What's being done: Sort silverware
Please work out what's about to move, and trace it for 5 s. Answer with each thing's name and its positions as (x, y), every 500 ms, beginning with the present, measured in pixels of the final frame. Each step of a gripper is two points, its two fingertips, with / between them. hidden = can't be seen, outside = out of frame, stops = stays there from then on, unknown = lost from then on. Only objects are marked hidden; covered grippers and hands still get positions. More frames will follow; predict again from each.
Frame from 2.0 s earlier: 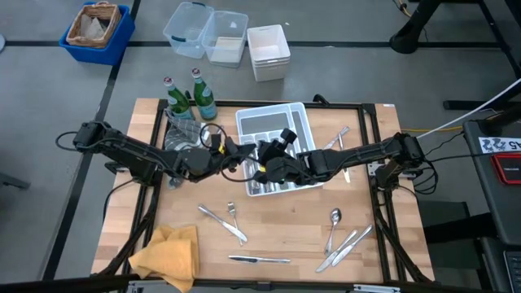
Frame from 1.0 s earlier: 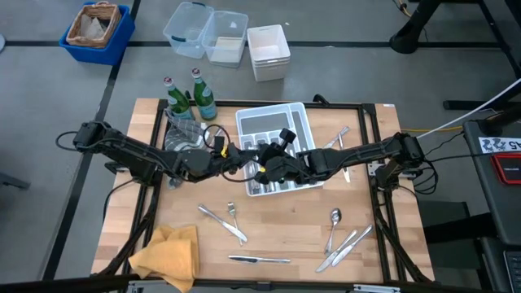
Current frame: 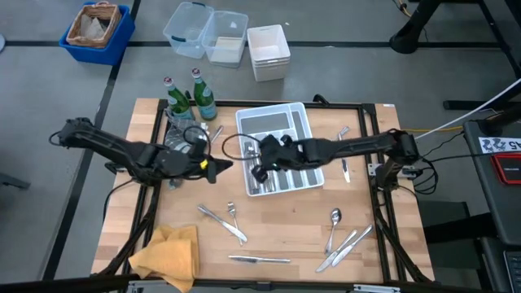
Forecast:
robot's left gripper: (233, 163)/(233, 164) (226, 170)/(226, 170) (223, 171)/(224, 171) (223, 171)/(223, 171) (222, 171)/(223, 171) (222, 177)/(222, 178) (220, 202)/(220, 205) (222, 214)/(220, 219) (221, 220)/(219, 225) (222, 220)/(220, 225) (223, 219)/(222, 222)
robot's right gripper: (260, 156)/(260, 156) (260, 150)/(260, 150) (259, 156)/(260, 156) (263, 158)/(264, 158) (261, 160)/(266, 160) (265, 158)/(270, 157) (262, 176)/(267, 173) (263, 204)/(267, 200) (258, 209)/(262, 205) (258, 204)/(261, 199) (258, 204)/(261, 199)

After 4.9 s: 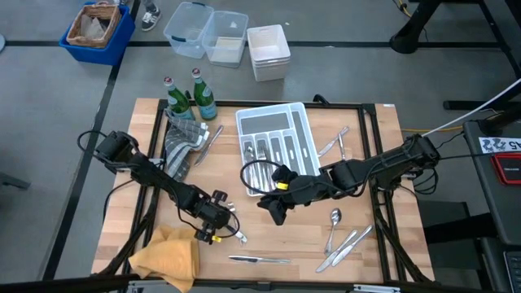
robot's left gripper: (224, 218)/(222, 223) (222, 220)/(222, 222) (221, 220)/(221, 222) (219, 218)/(219, 222) (222, 217)/(222, 221) (222, 218)/(222, 219) (222, 218)/(222, 220) (224, 217)/(224, 219) (234, 219)/(234, 225) (236, 213)/(235, 219) (226, 217)/(226, 223)
robot's right gripper: (258, 204)/(261, 199) (259, 206)/(262, 201) (261, 203)/(263, 198) (261, 204)/(263, 198) (262, 202)/(264, 197) (263, 201)/(265, 196) (267, 198)/(269, 192) (271, 196)/(273, 190) (273, 195)/(274, 189) (277, 187)/(278, 181) (278, 187)/(280, 181)

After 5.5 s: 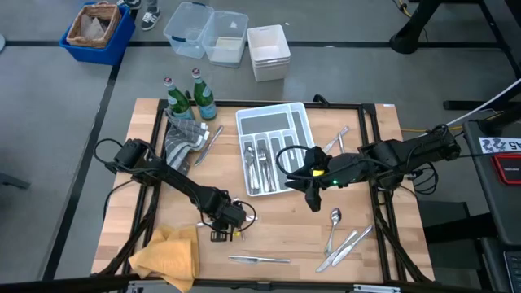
silver table knife: (228, 221) (227, 221) (227, 220) (226, 219) (225, 219) (226, 219) (227, 217) (228, 216) (233, 210) (251, 191) (268, 172)
robot's left gripper: (226, 217)/(225, 223) (228, 217)/(228, 222) (226, 216)/(226, 222) (226, 216)/(226, 222) (223, 215)/(223, 221) (225, 216)/(225, 221) (224, 218)/(224, 219) (225, 216)/(225, 217) (231, 212)/(232, 213) (266, 187)/(267, 188) (279, 160)/(281, 160)
robot's right gripper: (286, 184)/(287, 177) (301, 173)/(305, 167) (320, 159)/(325, 154) (323, 169)/(328, 165) (319, 173)/(324, 169) (319, 176)/(324, 172) (318, 174)/(324, 170) (319, 174)/(324, 170) (322, 171)/(327, 167) (333, 165)/(339, 161) (337, 158)/(342, 154)

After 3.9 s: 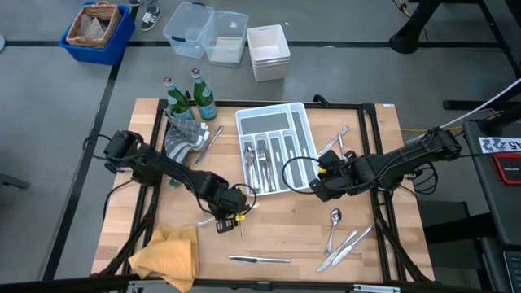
silver table knife: (229, 215) (246, 196) (264, 177) (278, 162) stops
robot's left gripper: (227, 214)/(227, 215) (258, 196)/(260, 197) (277, 161)/(279, 161) (277, 164)/(279, 163) (276, 163)/(278, 162) (278, 165)/(282, 163) (285, 158)/(288, 158) (278, 158)/(281, 159) (260, 160)/(262, 163) stops
robot's right gripper: (320, 172)/(325, 168) (328, 167)/(333, 163) (337, 160)/(342, 155) (338, 154)/(344, 149) (339, 154)/(344, 149) (339, 155)/(344, 150) (344, 156)/(346, 150) (342, 147)/(348, 143) (341, 152)/(347, 151) (342, 154)/(347, 153) (341, 156)/(346, 156)

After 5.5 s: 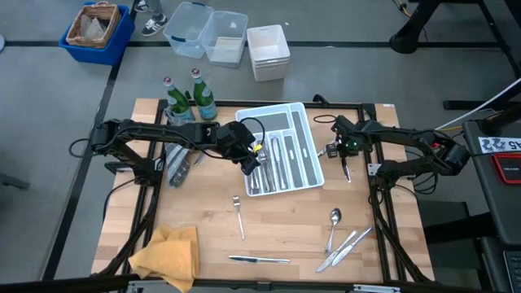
silver table knife: (344, 158) (338, 153) (333, 148) (318, 130) (303, 120) (294, 131) (285, 149) (281, 159) (280, 162) stops
robot's left gripper: (257, 162)/(260, 164) (254, 164)/(257, 167) (253, 164)/(255, 167) (243, 166)/(246, 169) (239, 161)/(241, 164) (237, 154)/(240, 156) (237, 147)/(240, 149) (237, 147)/(240, 149) (237, 147)/(240, 149) (232, 148)/(236, 150) (214, 142)/(218, 143)
robot's right gripper: (343, 156)/(345, 156) (342, 156)/(344, 156) (333, 147)/(335, 146) (317, 129)/(318, 128) (295, 117)/(295, 115) (282, 146)/(281, 145) (283, 156)/(282, 156) (283, 163)/(282, 163) (279, 162)/(276, 161) (279, 158)/(274, 156) (263, 147)/(260, 141)

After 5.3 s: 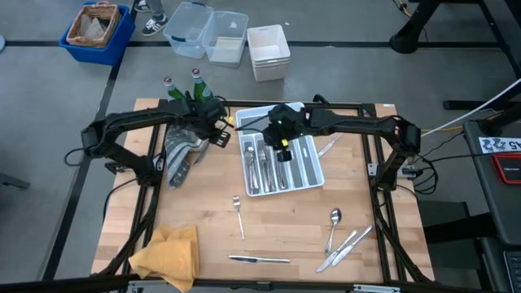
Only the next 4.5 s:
robot's left gripper: (213, 137)/(217, 139) (210, 139)/(214, 142) (210, 136)/(214, 138) (207, 140)/(211, 143) (208, 138)/(211, 141) (207, 144)/(210, 146) (206, 145)/(209, 147) (207, 147)/(208, 148) (215, 146)/(216, 147) (212, 146)/(213, 147)
robot's right gripper: (266, 145)/(265, 138) (290, 152)/(289, 146) (292, 153)/(291, 147) (291, 153)/(291, 146) (291, 153)/(291, 146) (291, 153)/(291, 146) (291, 153)/(291, 146) (291, 153)/(291, 146) (295, 154)/(294, 147) (298, 155)/(298, 149)

